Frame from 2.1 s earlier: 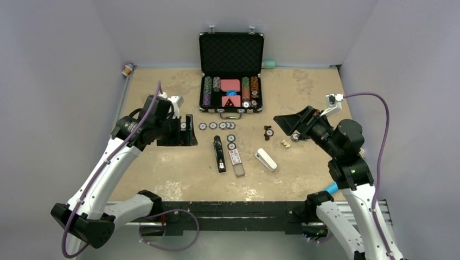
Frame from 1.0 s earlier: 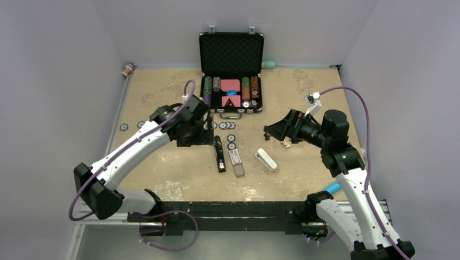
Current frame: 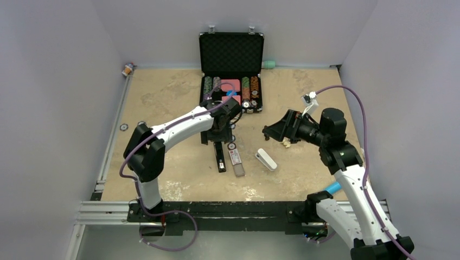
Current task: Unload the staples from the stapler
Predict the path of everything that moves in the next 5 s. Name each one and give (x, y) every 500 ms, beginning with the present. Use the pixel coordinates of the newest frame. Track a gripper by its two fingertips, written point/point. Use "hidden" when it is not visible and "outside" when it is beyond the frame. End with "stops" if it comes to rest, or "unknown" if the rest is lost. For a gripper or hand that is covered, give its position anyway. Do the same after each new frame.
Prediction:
black stapler: (219, 154) (219, 154) (219, 154) (219, 154) (219, 152) (220, 148) (225, 140) (231, 126) (238, 115) (244, 103) (245, 96)
robot's left gripper: (208, 143)/(224, 142) (210, 147)/(225, 145) (214, 154)/(223, 153) (217, 157)/(223, 156) (216, 155)/(222, 155) (217, 154)/(223, 154) (220, 142)/(226, 143) (229, 122)/(234, 124) (235, 116)/(240, 117) (241, 105)/(244, 106) (243, 95)/(246, 96)
robot's right gripper: (263, 130)/(275, 130) (263, 130)/(275, 130) (263, 130)/(275, 131) (262, 130)/(274, 131) (262, 130)/(274, 131) (262, 131)/(274, 131) (260, 134)/(270, 133) (261, 123)/(268, 118) (264, 114)/(266, 103) (262, 104)/(262, 96) (253, 105)/(249, 93)

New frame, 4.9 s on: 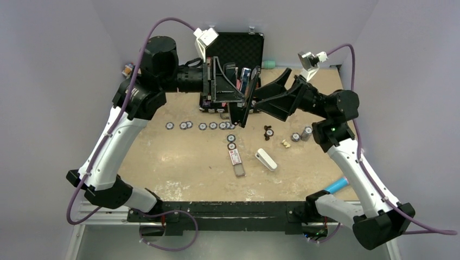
black stapler: (245, 96) (244, 96) (243, 97) (243, 97) (242, 97) (240, 96) (237, 98) (235, 103) (222, 123) (205, 146) (200, 142)
robot's left gripper: (243, 97)/(245, 97) (244, 94)/(247, 94) (243, 97)/(245, 97) (243, 98)/(245, 98) (244, 98)/(246, 98) (244, 96)/(247, 97) (237, 99)/(242, 100) (221, 106)/(231, 108) (184, 134)/(200, 136) (164, 165)/(178, 166) (163, 162)/(175, 161)
robot's right gripper: (255, 104)/(251, 92) (248, 103)/(243, 92) (247, 88)/(241, 78) (246, 86)/(240, 77) (242, 85)/(238, 79) (239, 82)/(237, 80) (237, 85)/(236, 83) (236, 89)/(236, 87) (230, 101)/(234, 101) (198, 137)/(205, 137) (193, 136)/(200, 134)

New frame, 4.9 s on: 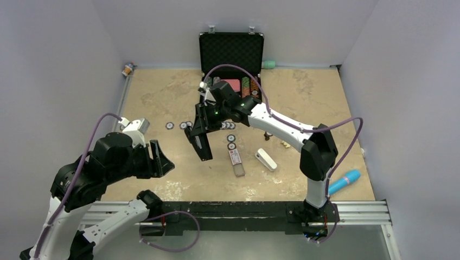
black stapler: (199, 141) (206, 143) (208, 144) (210, 145) (213, 144) (216, 144) (219, 144) (219, 144) (219, 144) (215, 110) (218, 117)
robot's left gripper: (161, 165)/(174, 165) (176, 140)/(181, 140) (192, 126)/(192, 126) (200, 121)/(200, 121) (201, 130)/(201, 130) (209, 129)/(209, 129) (211, 130)/(211, 130) (209, 134)/(209, 134) (208, 136)/(208, 136) (198, 164)/(198, 164) (195, 156)/(195, 156)
robot's right gripper: (193, 134)/(199, 133) (198, 138)/(203, 135) (199, 140)/(205, 137) (201, 140)/(206, 137) (205, 140)/(211, 137) (210, 141)/(217, 137) (213, 140)/(219, 137) (213, 140)/(219, 137) (213, 140)/(219, 137) (211, 92)/(218, 90) (212, 111)/(219, 109)

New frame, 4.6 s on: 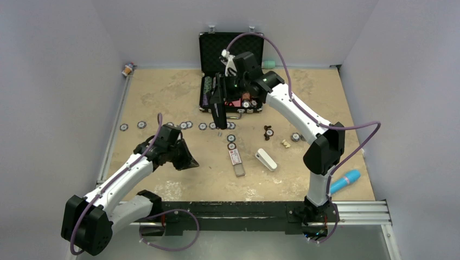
black stapler: (218, 109) (219, 120) (218, 128) (217, 129) (214, 125) (209, 113) (204, 105) (203, 104) (205, 104) (200, 107) (196, 103)
robot's left gripper: (198, 165)/(198, 165) (193, 150)/(195, 149) (186, 130)/(198, 126) (202, 114)/(207, 112) (199, 114)/(208, 111) (178, 109)/(198, 105) (165, 132)/(185, 133) (177, 124)/(192, 133) (194, 104)/(204, 114) (200, 103)/(208, 110) (204, 104)/(210, 109)
robot's right gripper: (211, 101)/(218, 100) (213, 113)/(220, 112) (212, 119)/(218, 118) (207, 122)/(213, 120) (208, 122)/(213, 120) (203, 105)/(207, 103) (198, 94)/(201, 94) (199, 94)/(198, 93) (202, 95)/(197, 94) (197, 96)/(193, 95) (192, 92)/(189, 92)

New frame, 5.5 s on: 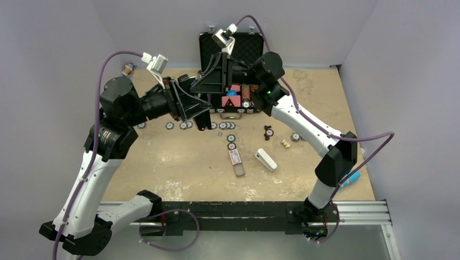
black stapler: (197, 102) (198, 103) (197, 108) (191, 120) (185, 136) (178, 152) (170, 147) (160, 139) (162, 143) stops
robot's left gripper: (206, 101)/(211, 104) (206, 102)/(211, 103) (202, 106)/(207, 107) (190, 119)/(197, 119) (181, 147)/(189, 145) (178, 156)/(186, 153) (171, 152)/(177, 147) (161, 144)/(167, 138) (161, 147)/(167, 141) (157, 149)/(172, 135) (156, 140)/(171, 126)
robot's right gripper: (190, 90)/(187, 89) (190, 86)/(187, 84) (195, 77)/(195, 76) (216, 66)/(220, 65) (224, 85)/(230, 84) (230, 96)/(239, 94) (235, 95)/(244, 94) (240, 93)/(249, 92) (244, 91)/(254, 92) (245, 91)/(256, 92) (248, 98)/(263, 98)

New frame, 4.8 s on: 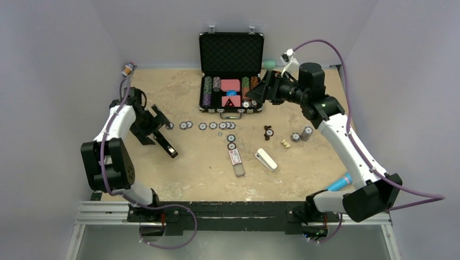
white stapler: (266, 159) (266, 159) (266, 159) (266, 159) (266, 160) (265, 163) (266, 163) (265, 163) (264, 160) (245, 135) (219, 125)
robot's left gripper: (155, 143)/(170, 129) (160, 152)/(175, 138) (161, 162)/(178, 150) stops
robot's right gripper: (247, 94)/(259, 95) (251, 111)/(268, 110) (248, 146)/(266, 143) (251, 153)/(270, 151) (252, 158)/(271, 156) (260, 157)/(266, 157) (257, 158)/(272, 156) (259, 164)/(268, 162) (261, 162)/(267, 161) (240, 136)/(246, 134) (215, 125)/(219, 125)

